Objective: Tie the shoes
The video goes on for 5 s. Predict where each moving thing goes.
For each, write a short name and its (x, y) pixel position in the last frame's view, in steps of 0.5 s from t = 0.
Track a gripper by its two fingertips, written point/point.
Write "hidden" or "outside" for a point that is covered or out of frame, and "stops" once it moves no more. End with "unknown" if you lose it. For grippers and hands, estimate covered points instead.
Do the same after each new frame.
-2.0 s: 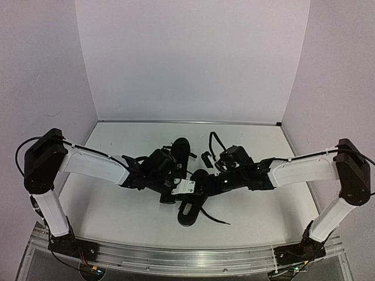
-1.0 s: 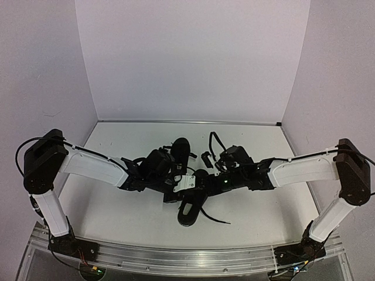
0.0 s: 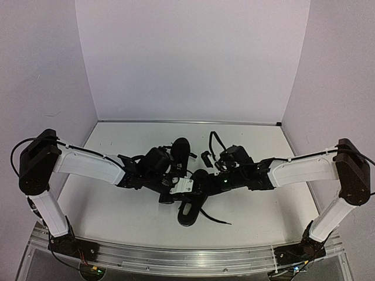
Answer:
right gripper: (196, 191)/(196, 188) (196, 191)/(196, 188) (196, 191)/(196, 188) (196, 190)/(196, 188) (196, 189)/(196, 187) (195, 188)/(195, 185) (195, 188)/(195, 185) (196, 189)/(196, 185) (199, 187)/(199, 182) (202, 184)/(202, 177) (199, 192)/(199, 185)

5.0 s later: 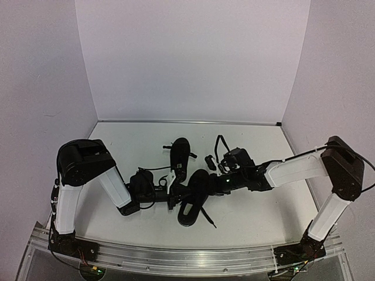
left gripper: (193, 194)/(193, 192) (193, 194)/(193, 192) (193, 196)/(192, 190) (189, 194)/(188, 187) (185, 192)/(184, 183) (183, 190)/(181, 181) (186, 188)/(186, 185) (194, 199)/(194, 197) (200, 208)/(200, 207) (201, 211)/(201, 210) (193, 212)/(193, 209)
right gripper: (199, 192)/(199, 185) (198, 193)/(197, 186) (198, 190)/(198, 188) (199, 190)/(199, 187) (200, 189)/(200, 187) (200, 188)/(200, 186) (200, 188)/(200, 186) (194, 184)/(194, 181) (190, 181)/(190, 179) (189, 179)/(189, 177) (193, 180)/(193, 177)

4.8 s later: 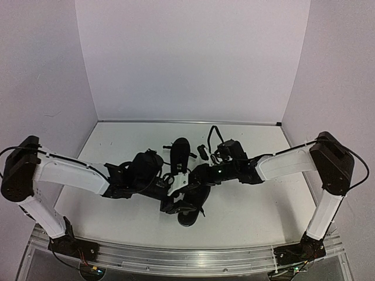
left gripper: (196, 210)/(196, 208) (189, 216)/(189, 212) (182, 222)/(182, 215) (186, 214)/(186, 204) (182, 193)/(180, 183) (179, 195)/(178, 184) (180, 191)/(179, 181) (183, 185)/(182, 181) (184, 185)/(183, 182) (185, 186)/(184, 183) (190, 190)/(189, 188)
right gripper: (189, 179)/(189, 176) (200, 181)/(199, 177) (209, 183)/(208, 178) (212, 182)/(210, 178) (211, 184)/(210, 181) (210, 198)/(207, 194) (211, 196)/(209, 193) (211, 196)/(210, 194) (213, 197)/(211, 195) (213, 199)/(212, 197) (212, 201)/(210, 197)

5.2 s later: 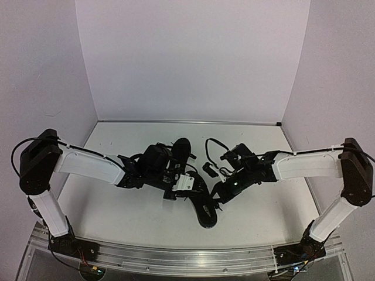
right gripper: (212, 201)/(210, 197) (212, 201)/(210, 197) (212, 201)/(210, 197) (212, 201)/(210, 198) (213, 202)/(212, 199) (215, 203)/(213, 200) (216, 205)/(214, 202) (216, 206)/(214, 203) (213, 206)/(212, 203) (208, 205)/(206, 202) (204, 202)/(202, 198)

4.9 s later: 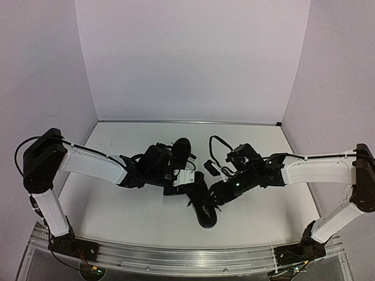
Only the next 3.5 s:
black lace-up shoe: (200, 199) (200, 199) (200, 199) (216, 169) (203, 161) (199, 161) stops
left gripper: (194, 190)/(194, 187) (187, 182)/(185, 179) (180, 179)/(175, 176) (178, 170)/(173, 168) (179, 168)/(174, 166) (175, 163)/(171, 162) (169, 149)/(164, 147) (151, 129)/(150, 127)
right gripper: (204, 204)/(202, 201) (205, 200)/(200, 193) (206, 204)/(200, 197) (218, 171)/(222, 173) (204, 162)/(208, 163) (200, 161)/(205, 162) (201, 154)/(201, 150) (199, 129)/(199, 126)

